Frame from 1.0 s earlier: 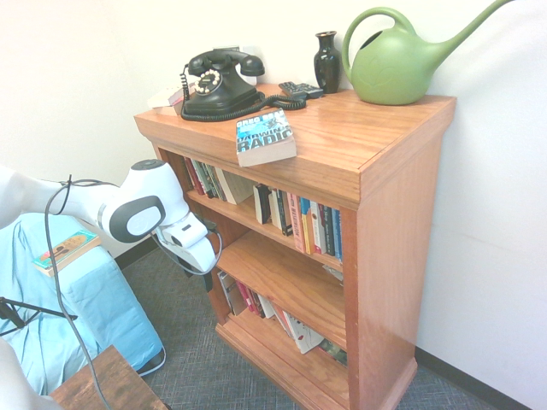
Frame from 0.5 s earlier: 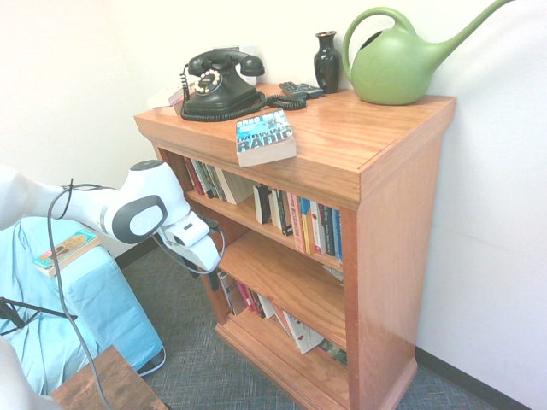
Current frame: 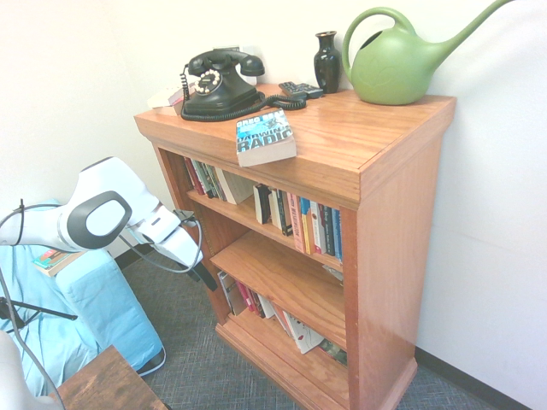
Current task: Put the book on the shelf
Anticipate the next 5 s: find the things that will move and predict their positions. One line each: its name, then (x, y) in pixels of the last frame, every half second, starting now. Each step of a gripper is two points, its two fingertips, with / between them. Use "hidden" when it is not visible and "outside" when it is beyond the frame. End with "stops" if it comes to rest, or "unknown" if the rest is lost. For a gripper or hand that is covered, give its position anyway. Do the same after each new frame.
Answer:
gripper: (215, 285)/(200, 277) (235, 261)/(223, 265) (260, 227)/(251, 248) (263, 177)/(259, 209) (259, 162)/(261, 196) (261, 132)/(266, 169) (276, 125)/(279, 162) (283, 126)/(285, 163) (282, 131)/(284, 166) (280, 142)/(281, 159) (280, 145)/(281, 153)

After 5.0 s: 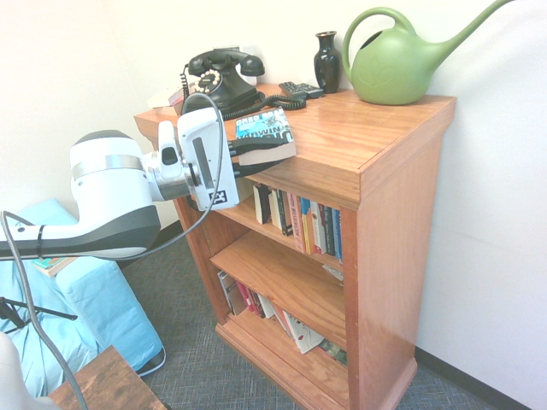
blue Darwin's Radio paperback book: (265, 137) (245, 136) (200, 153) (171, 189) (194, 212) (203, 207) (218, 204) (229, 201) (234, 198) (238, 195) (241, 193)
gripper: (280, 145)/(281, 153) (261, 137)/(261, 144) (199, 189)/(197, 192) (175, 225)/(172, 226) (195, 241)/(191, 241) (204, 237)/(200, 237) (211, 220)/(207, 219) (214, 213)/(209, 212) (227, 209)/(223, 209) (229, 204)/(225, 203) (232, 202)/(228, 202)

